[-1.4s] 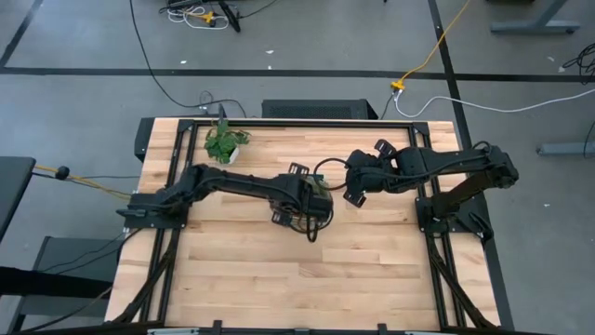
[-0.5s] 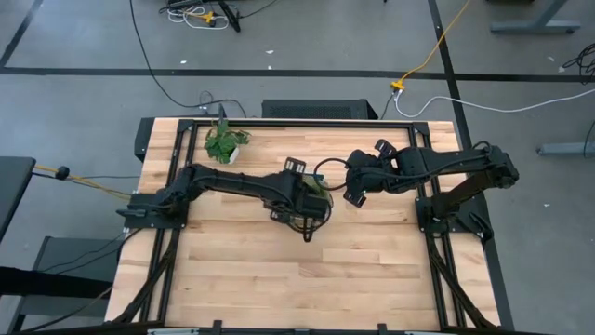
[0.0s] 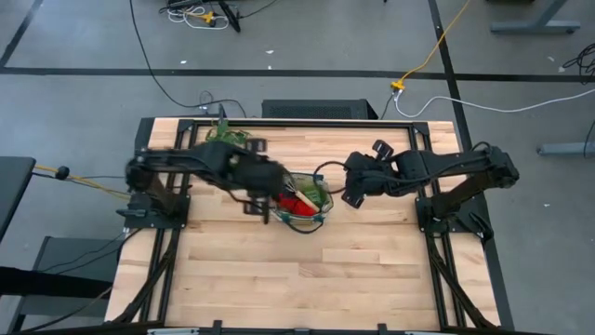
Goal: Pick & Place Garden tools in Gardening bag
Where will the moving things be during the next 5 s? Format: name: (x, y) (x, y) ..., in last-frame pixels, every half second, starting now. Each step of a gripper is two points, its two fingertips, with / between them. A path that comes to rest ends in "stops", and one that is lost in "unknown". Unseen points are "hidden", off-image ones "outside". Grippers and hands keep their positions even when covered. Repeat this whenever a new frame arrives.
robot's left gripper: (271, 169)/(271, 182) (236, 171)/(237, 183) (229, 179)/(230, 190) (231, 182)/(232, 193) (234, 189)/(235, 200) (234, 189)/(235, 200) (234, 189)/(235, 200) (234, 189)/(235, 200) (234, 189)/(235, 200) (234, 190)/(235, 201) (231, 178)/(233, 188)
robot's right gripper: (349, 171)/(353, 165) (346, 179)/(349, 173) (356, 183)/(358, 177) (370, 182)/(371, 176) (369, 182)/(370, 177) (369, 182)/(370, 177) (369, 183)/(370, 177) (369, 183)/(370, 177) (370, 181)/(371, 175) (373, 181)/(374, 176) (386, 171)/(386, 166)

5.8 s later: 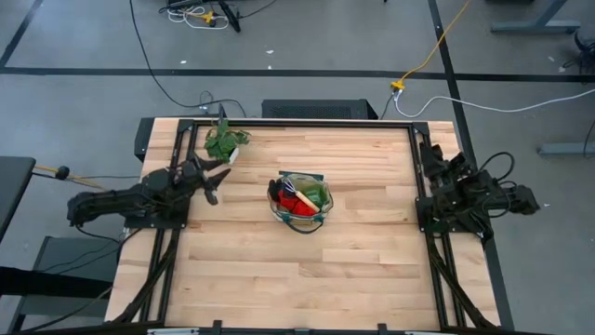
robot's right gripper: (420, 148)/(419, 144) (391, 159)/(392, 155) (376, 173)/(378, 168) (376, 173)/(379, 168) (370, 192)/(371, 186) (370, 197)/(370, 191) stops

